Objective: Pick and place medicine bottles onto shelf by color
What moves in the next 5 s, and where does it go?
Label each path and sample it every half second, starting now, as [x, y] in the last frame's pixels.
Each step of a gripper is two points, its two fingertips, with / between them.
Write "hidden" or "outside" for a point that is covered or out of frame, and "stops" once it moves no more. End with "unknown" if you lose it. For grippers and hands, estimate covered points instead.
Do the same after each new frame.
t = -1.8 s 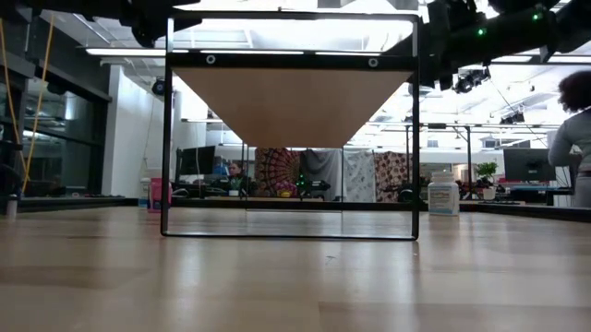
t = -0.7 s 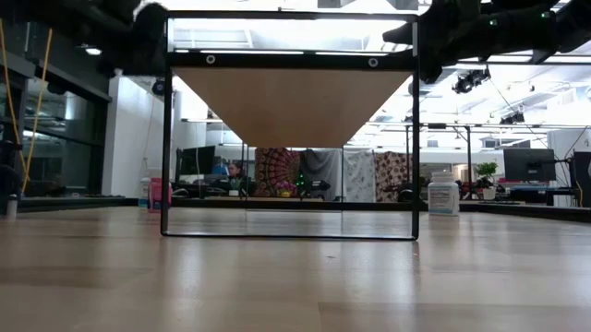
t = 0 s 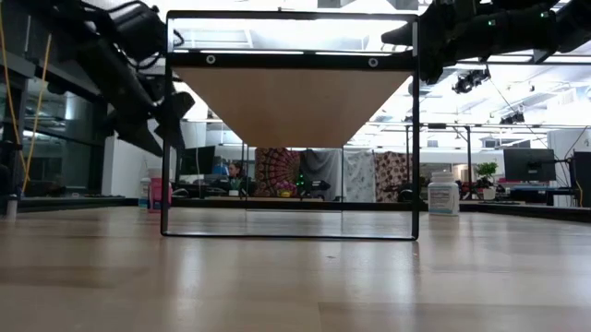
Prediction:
pink medicine bottle: [160, 191] [160, 191] [161, 191] [169, 162] [177, 134] [184, 111] hidden hidden hidden hidden hidden
robot's left gripper: [165, 156]/[184, 153] [155, 170]/[176, 171] [158, 182]/[178, 182] [160, 181]/[176, 182] [173, 155]/[185, 154] [187, 89]/[197, 83] [235, 65]/[243, 60] [273, 92]/[280, 86] [268, 100]/[276, 96] stops

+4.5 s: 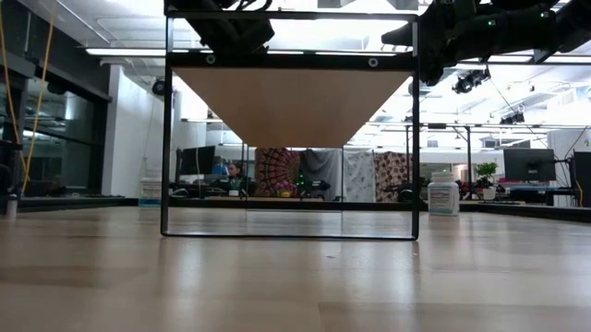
white medicine bottle: [443, 194] [443, 194] [443, 194] [443, 194] [443, 194] [443, 194] [443, 194] [443, 194] [443, 194] [446, 194] [412, 151]
robot's left gripper: [268, 99]/[276, 95] [268, 99]/[278, 94] [250, 48]/[261, 35] [213, 50]/[215, 31] [201, 45]/[199, 24] [202, 45]/[199, 25] [202, 47]/[199, 26] [202, 47]/[199, 27] [202, 50]/[200, 31] stops
robot's right gripper: [380, 40]/[378, 63] [380, 40]/[378, 63] [380, 40]/[378, 63] [380, 40]/[378, 63] [380, 40]/[378, 63] [378, 58]/[385, 77] [422, 144]/[451, 149] [422, 172]/[451, 175] [424, 181]/[454, 183] [434, 183]/[451, 184] [402, 140]/[415, 143]

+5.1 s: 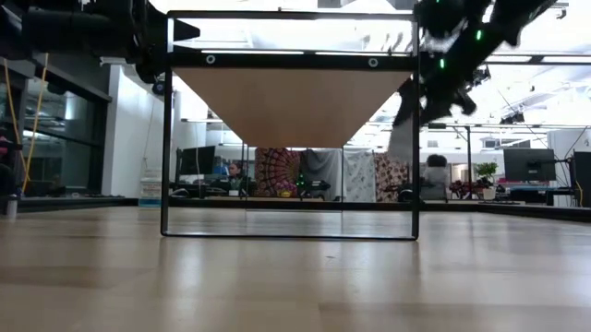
robot's right gripper: [391, 122]/[404, 126] [362, 54]/[372, 61] [327, 77]/[339, 81] [313, 85]/[328, 89] [315, 87]/[329, 89] [312, 87]/[334, 89] [318, 65]/[338, 70] [365, 40]/[379, 56] [367, 21]/[375, 46] [358, 30]/[362, 54] [362, 42]/[362, 44]

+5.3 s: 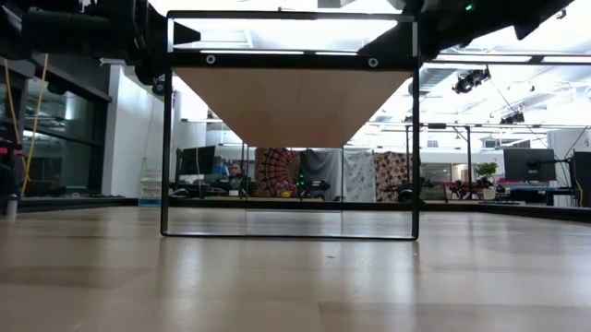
white medicine bottle: [152, 189] [152, 189] [152, 189] [152, 189] [152, 189] [152, 189] [152, 189] [152, 189] [152, 189] [163, 191] [171, 199]
robot's left gripper: [201, 56]/[201, 38] [201, 56]/[201, 38] [201, 55]/[201, 37] [201, 55]/[201, 38] [201, 55]/[201, 38] [201, 58]/[201, 42] [201, 60]/[201, 43] [160, 138]/[181, 134] [153, 161]/[178, 163] [150, 175]/[175, 177] [154, 176]/[178, 178]
robot's right gripper: [354, 58]/[354, 59] [334, 88]/[334, 88] [332, 94]/[332, 94] [337, 96]/[337, 96] [343, 58]/[343, 58] [343, 61]/[343, 61] [394, 39]/[394, 39] [393, 41]/[393, 41] [391, 46]/[391, 46] stops

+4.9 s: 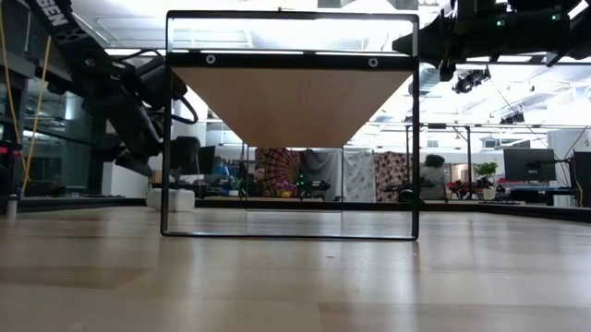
robot's left gripper: [153, 176]/[178, 178] [169, 184]/[187, 189] [173, 161]/[183, 167] [154, 163]/[145, 167] [163, 183]/[148, 191] [167, 192]/[147, 198] [173, 195]/[154, 203] [170, 196]/[157, 201] [162, 174]/[156, 178] [170, 164]/[163, 169] [177, 179]/[159, 189]

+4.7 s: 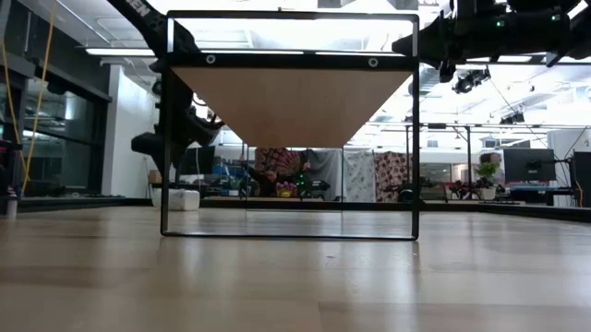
white medicine bottle: [175, 199] [176, 199] [176, 199] [175, 199] [175, 199] [174, 199] [173, 183] [190, 89] [202, 17] [205, 5] [214, 10]
robot's left gripper: [176, 169]/[164, 177] [176, 184]/[154, 195] [177, 183]/[157, 195] [177, 192]/[155, 201] [182, 195]/[162, 205] [179, 203]/[159, 214] [174, 196]/[161, 203] [193, 108]/[191, 116] outside outside [218, 4]/outside
robot's right gripper: [391, 47]/[391, 47] [391, 48]/[391, 48] [391, 49]/[391, 49] [391, 49]/[391, 49] [391, 49]/[391, 49] [391, 49]/[391, 49] [391, 49]/[391, 49] [391, 49]/[391, 49] [391, 47]/[391, 47] [356, 14]/[354, 30] [259, 20]/[268, 42]

